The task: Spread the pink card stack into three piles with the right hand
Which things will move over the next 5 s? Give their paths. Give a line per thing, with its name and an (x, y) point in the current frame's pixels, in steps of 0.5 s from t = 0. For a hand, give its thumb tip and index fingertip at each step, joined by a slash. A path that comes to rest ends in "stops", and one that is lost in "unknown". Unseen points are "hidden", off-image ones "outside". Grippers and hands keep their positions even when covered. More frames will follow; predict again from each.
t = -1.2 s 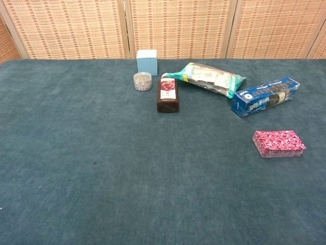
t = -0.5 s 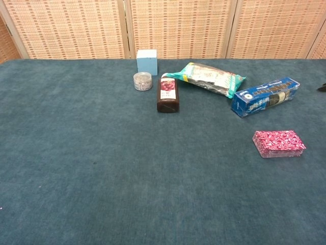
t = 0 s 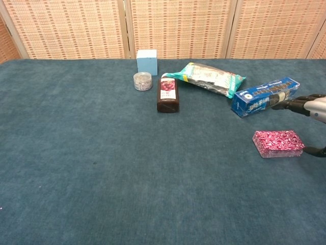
pink patterned card packet: (279, 141) (279, 141) (279, 142) (279, 141) (279, 135) (253, 137) (226, 142) (227, 149) stops
right robot hand: (303, 149)/(271, 108) (291, 154)/(265, 122) (285, 156)/(264, 131) (283, 153)/(265, 132) (282, 147)/(265, 125) (255, 150)/(238, 127) (228, 155)/(209, 129) (233, 159)/(206, 124) (254, 152)/(224, 113) (292, 159)/(262, 125) (285, 156)/(263, 132)

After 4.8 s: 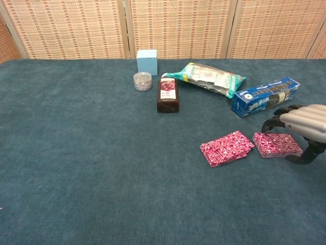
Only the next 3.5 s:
pink patterned card packet: (278, 144) (278, 144) (278, 144) (278, 140) (278, 139) (270, 170) (268, 186) (268, 186)
right robot hand: (285, 157)/(263, 132) (285, 155)/(264, 131) (282, 156)/(263, 135) (281, 151)/(263, 130) (280, 153)/(260, 129) (274, 185)/(244, 155) (282, 192)/(243, 146) (317, 160)/(280, 102)

